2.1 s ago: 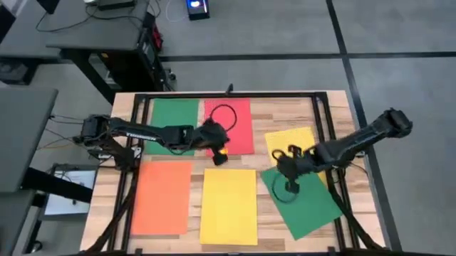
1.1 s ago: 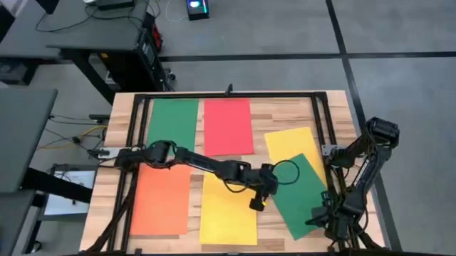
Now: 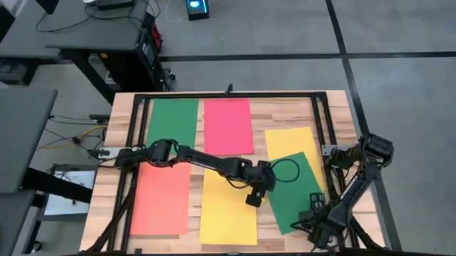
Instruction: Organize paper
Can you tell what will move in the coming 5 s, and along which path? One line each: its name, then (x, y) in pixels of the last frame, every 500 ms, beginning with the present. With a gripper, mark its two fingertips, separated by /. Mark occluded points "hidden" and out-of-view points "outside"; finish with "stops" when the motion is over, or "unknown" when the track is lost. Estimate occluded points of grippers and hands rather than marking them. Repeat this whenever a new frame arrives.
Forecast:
green paper sheet: (295, 191) (288, 184) (284, 176) (284, 176) (284, 176) (284, 175) (284, 173) (283, 171) (284, 169) (287, 168) (289, 168)
left gripper: (268, 186)/(266, 189) (266, 183)/(264, 186) (263, 178)/(261, 182) (262, 152)/(260, 155) (264, 141)/(262, 145) (264, 152)/(263, 156) (260, 156)/(258, 159) (257, 158)/(255, 161) (258, 158)/(256, 162) (260, 159)/(259, 163) (261, 159)/(260, 163)
right gripper: (299, 221)/(304, 213) (293, 213)/(299, 207) (289, 204)/(296, 198) (290, 212)/(297, 206) (290, 214)/(297, 208) (289, 212)/(295, 206) (288, 209)/(295, 204) (288, 207)/(294, 201) (288, 204)/(294, 199) (288, 202)/(294, 198) (287, 199)/(294, 196)

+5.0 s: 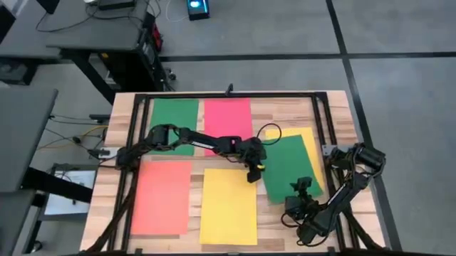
green paper sheet: (289, 168) (291, 166) (293, 165) (285, 160) (272, 146) (256, 132) (242, 127) (228, 122) (215, 117) (204, 111) (188, 109)
left gripper: (261, 159)/(260, 163) (263, 159)/(261, 163) (267, 154)/(266, 162) (260, 142)/(259, 151) (241, 136)/(239, 146) (236, 124)/(237, 133) (227, 119)/(228, 127) (217, 114)/(219, 122) (207, 110)/(209, 115) (197, 107)/(197, 109) (182, 94)/(181, 105)
right gripper: (287, 199)/(294, 196) (289, 195)/(292, 194) (293, 192)/(295, 190) (291, 177)/(293, 175) (284, 151)/(286, 149) (273, 128)/(274, 127) (253, 122)/(254, 120) (234, 116)/(234, 114) (222, 112)/(222, 111) (216, 110)/(216, 109) (199, 117)/(199, 115)

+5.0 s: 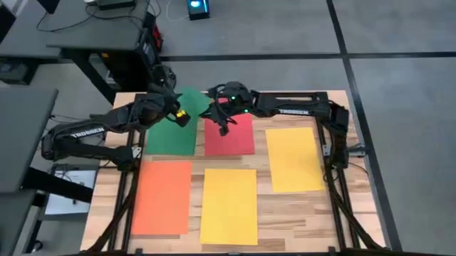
green paper sheet: (188, 109) (178, 116) (180, 108) (189, 115) (199, 122) (210, 127) (217, 129) stops
left gripper: (182, 94)/(181, 105) (179, 97)/(172, 106) (170, 99)/(167, 103) (168, 105)/(167, 110) (167, 111)/(167, 116) (179, 117)/(178, 121) (198, 124)/(196, 128) (206, 129)/(204, 133) stops
right gripper: (199, 117)/(199, 115) (195, 124)/(195, 122) (207, 109)/(207, 107) (218, 109)/(219, 107) (229, 109)/(230, 108) (236, 115)/(237, 113) (241, 122)/(242, 120) (245, 125)/(245, 124) (245, 123)/(246, 122) (252, 125)/(252, 123) (243, 129)/(243, 124)

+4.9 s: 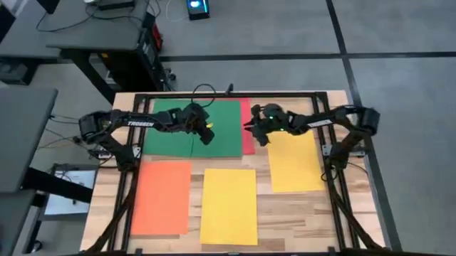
green paper sheet: (217, 129) (217, 129) (222, 128) (221, 126) (221, 127) (221, 127) (220, 125) (220, 121) (222, 116) stops
left gripper: (205, 128)/(203, 132) (204, 132)/(202, 134) (207, 132)/(204, 134) (207, 132)/(204, 134) (207, 132)/(205, 134) (207, 132)/(205, 134) (205, 124)/(204, 129) (206, 117)/(206, 124) (212, 124)/(216, 131) (210, 132)/(213, 140) (209, 136)/(212, 142)
right gripper: (244, 129)/(244, 124) (242, 130)/(240, 124) (245, 130)/(243, 124) (243, 130)/(240, 124) (241, 129)/(239, 123) (239, 128)/(237, 125) (235, 122)/(235, 121) (231, 112)/(231, 110) (228, 103)/(228, 102) stops

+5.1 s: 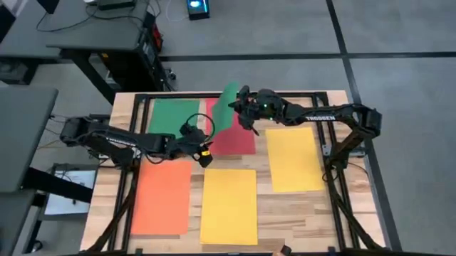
green paper sheet: (222, 113) (220, 115) (213, 121) (202, 125) (190, 124) (188, 129) (187, 130) (187, 130) (185, 128) (180, 128) (177, 127)
left gripper: (209, 137)/(212, 142) (204, 138)/(204, 141) (192, 137)/(192, 139) (182, 136)/(183, 138) (175, 138)/(176, 139) (172, 141)/(173, 142) (170, 144)/(172, 145) (169, 142)/(170, 144) (166, 141)/(168, 142) (163, 139)/(164, 140) (161, 136)/(162, 138)
right gripper: (228, 106)/(228, 105) (223, 111)/(223, 109) (222, 121)/(222, 119) (220, 129)/(220, 128) (206, 121)/(206, 119) (208, 134)/(207, 132) (208, 134)/(207, 129) (215, 130)/(212, 123) (218, 125)/(215, 118) stops

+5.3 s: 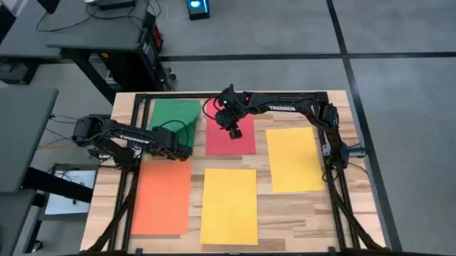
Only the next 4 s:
left gripper: (160, 134)/(161, 137) (162, 137)/(163, 139) (166, 140)/(167, 142) (171, 142)/(172, 145) (174, 141)/(175, 145) stops

